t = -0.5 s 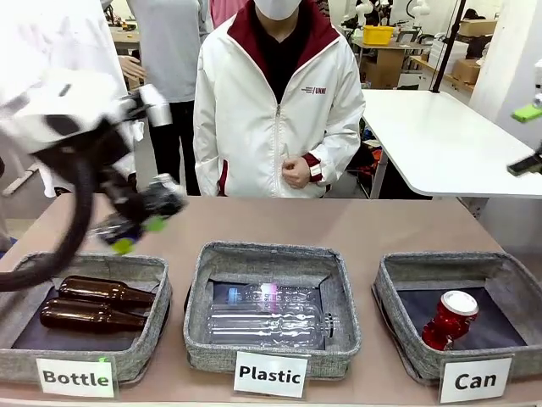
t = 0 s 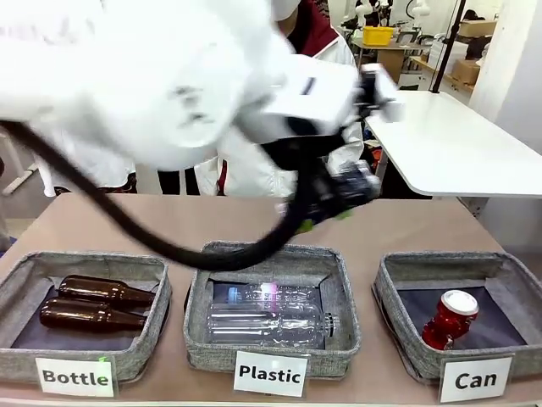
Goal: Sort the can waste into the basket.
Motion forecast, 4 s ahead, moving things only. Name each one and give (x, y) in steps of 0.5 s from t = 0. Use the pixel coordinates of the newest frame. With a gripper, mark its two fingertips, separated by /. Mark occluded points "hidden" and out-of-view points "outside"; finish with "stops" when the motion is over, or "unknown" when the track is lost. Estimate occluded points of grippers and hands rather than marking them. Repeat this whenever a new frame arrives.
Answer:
crushed dark multicolored can: (330, 198) (377, 221) (423, 244) (470, 266) (493, 322) stops
robot's left gripper: (346, 212)/(337, 192) (490, 245)/(481, 227) (498, 266)/(488, 243) (502, 264)/(486, 234) (504, 256)/(485, 219) (430, 207)/(412, 180) (305, 170)/(287, 156) (171, 175)/(168, 187) (84, 132)/(110, 176)
robot's right gripper: outside outside outside outside outside outside (484, 173)/(487, 132) (412, 146)/(434, 96) (430, 172)/(445, 127)

